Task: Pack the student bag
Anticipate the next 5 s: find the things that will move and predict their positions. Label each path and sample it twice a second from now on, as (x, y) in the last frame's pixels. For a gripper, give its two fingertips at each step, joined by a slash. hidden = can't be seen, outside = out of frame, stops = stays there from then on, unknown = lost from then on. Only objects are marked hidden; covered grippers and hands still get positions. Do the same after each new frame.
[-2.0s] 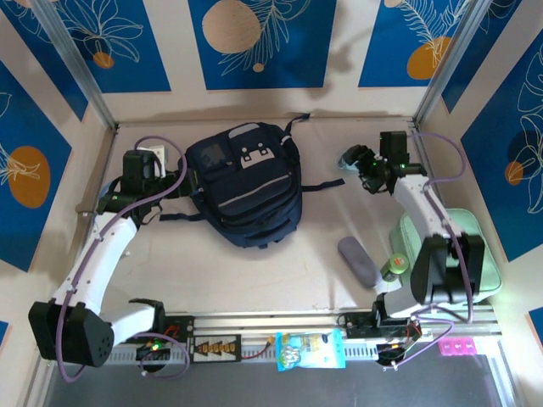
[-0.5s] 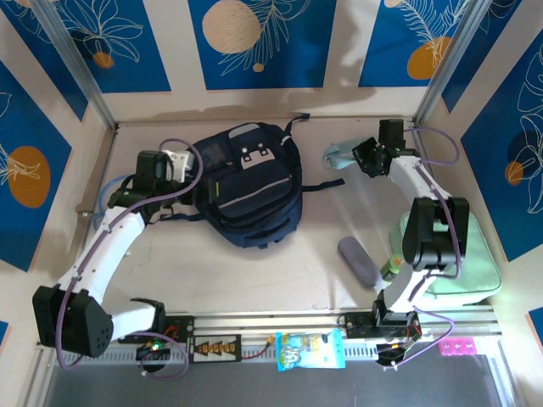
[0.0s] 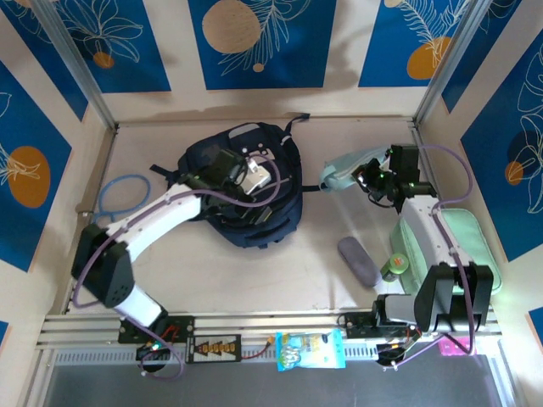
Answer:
navy blue backpack: (244, 184) (244, 184) (244, 183) (243, 182) (247, 186) (254, 190) (258, 191) (258, 190) stops
light teal pencil pouch: (354, 168) (353, 181) (353, 185) (352, 188) (327, 190) (287, 187) hidden hidden hidden hidden hidden
left gripper: (265, 222)/(256, 214) (260, 218)/(249, 210) (255, 213)/(249, 209) (251, 209)/(249, 207) (249, 189)/(248, 187) (255, 171)/(253, 170) (259, 164)/(258, 163) (258, 164)/(256, 162) (255, 165)/(254, 163) (273, 191)/(277, 181) (244, 187)/(243, 176)
right gripper: (353, 176)/(356, 171) (350, 192)/(353, 187) (350, 195)/(353, 190) (350, 198)/(353, 193) (327, 199)/(331, 194) (289, 194)/(293, 189) (263, 187)/(268, 181) (265, 185)/(269, 176) (277, 187)/(278, 172) (328, 196)/(332, 186) (297, 194)/(301, 184)

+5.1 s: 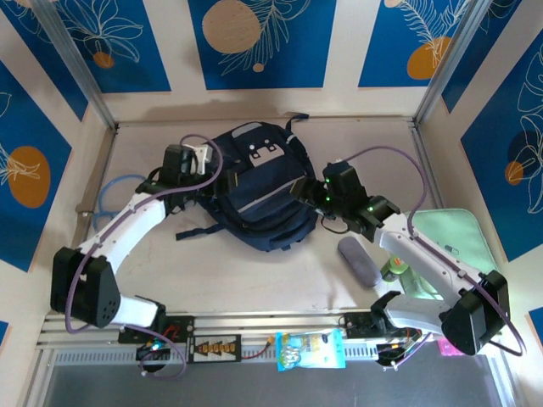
navy blue backpack: (257, 186) (257, 186) (257, 185) (257, 179) (260, 177) (263, 175) (266, 173) stops
left gripper: (238, 187)/(236, 176) (224, 191)/(224, 179) (216, 188)/(217, 184) (217, 187)/(217, 185) (226, 188)/(226, 185) (235, 189)/(235, 186) (243, 189)/(243, 187) stops
right gripper: (291, 194)/(295, 183) (277, 199)/(282, 187) (268, 199)/(271, 193) (271, 188)/(273, 185) (261, 197)/(262, 191) (251, 205)/(251, 196) (243, 210)/(242, 200) (239, 202)/(237, 194) (237, 197)/(237, 194) (250, 198)/(250, 196) (271, 204)/(271, 202)

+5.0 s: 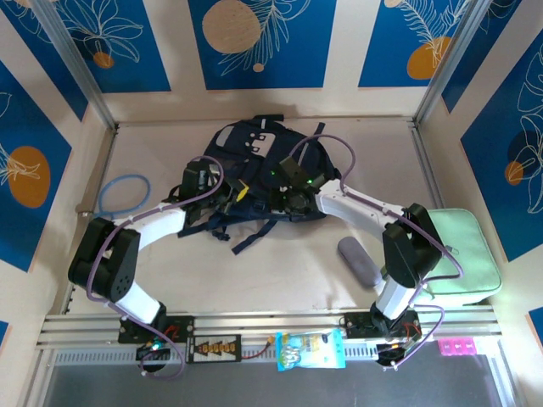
navy blue backpack: (267, 172) (266, 172) (265, 172) (257, 171) (243, 170) (237, 170) (236, 170) (235, 170) (237, 172) (254, 179) (263, 183)
left gripper: (247, 190)/(247, 187) (244, 190)/(244, 187) (241, 190)/(241, 187) (229, 194)/(231, 187) (211, 200)/(218, 186) (218, 201)/(223, 186) (223, 197)/(224, 190) (226, 194)/(226, 191) (227, 195)/(227, 192) (221, 193)/(225, 187) (218, 194)/(223, 185)
right gripper: (271, 204)/(271, 202) (278, 206)/(279, 204) (286, 209)/(287, 205) (276, 206)/(277, 203) (255, 200)/(254, 197) (243, 199)/(242, 196) (239, 199)/(238, 197) (254, 201)/(254, 199) (270, 198)/(269, 195) (270, 208)/(269, 206) (259, 216)/(259, 213)

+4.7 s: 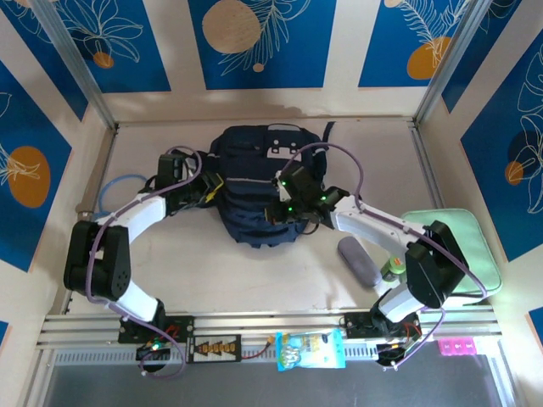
navy blue backpack: (264, 183) (262, 182) (260, 181) (258, 181) (257, 181) (256, 181) (256, 181) (255, 181) (255, 181) (255, 182) (252, 185)
left gripper: (217, 191)/(223, 182) (218, 195)/(223, 187) (219, 200)/(223, 192) (221, 204)/(223, 197) (222, 203)/(223, 198) (223, 201)/(223, 198) (234, 206)/(231, 201) (245, 212)/(239, 203) (249, 208)/(242, 202) (244, 203)/(243, 201) (243, 203)/(241, 202)
right gripper: (266, 217)/(266, 215) (255, 215)/(254, 213) (243, 213)/(242, 211) (232, 211)/(231, 209) (252, 212)/(251, 210) (271, 214)/(271, 211) (270, 208)/(269, 205) (269, 202)/(268, 199) (269, 202)/(268, 199) (271, 204)/(270, 202) (285, 195)/(284, 192)

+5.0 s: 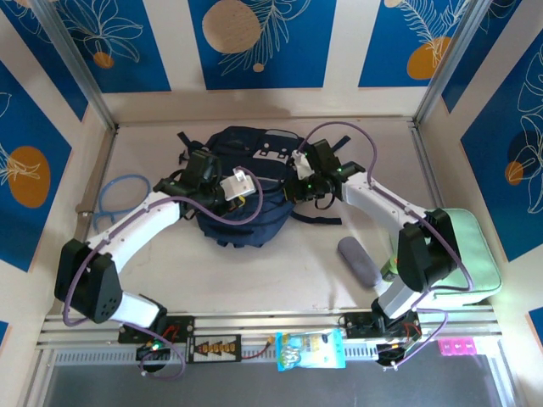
right gripper: (285, 195)/(284, 192) (290, 190)/(289, 186) (295, 185)/(295, 179) (300, 183)/(300, 175) (293, 185)/(294, 178) (290, 184)/(291, 177) (277, 182)/(278, 174) (270, 183)/(271, 174) (271, 194)/(271, 186) (272, 206)/(270, 198) (273, 212)/(271, 206)

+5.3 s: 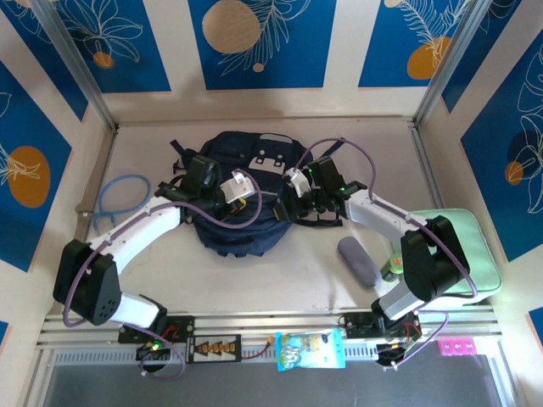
left gripper: (244, 205)/(243, 203) (244, 205)/(243, 203) (245, 205)/(244, 203) (249, 203)/(247, 202) (251, 202)/(250, 201) (252, 202)/(250, 200) (257, 205)/(256, 199) (272, 212)/(271, 200) (282, 217)/(281, 203) (279, 211)/(278, 203) (278, 208)/(277, 205)
right gripper: (277, 217)/(274, 211) (277, 213)/(275, 208) (278, 210)/(277, 207) (274, 216)/(273, 212) (274, 210)/(275, 202) (284, 185)/(287, 178) (282, 186)/(283, 183) stops

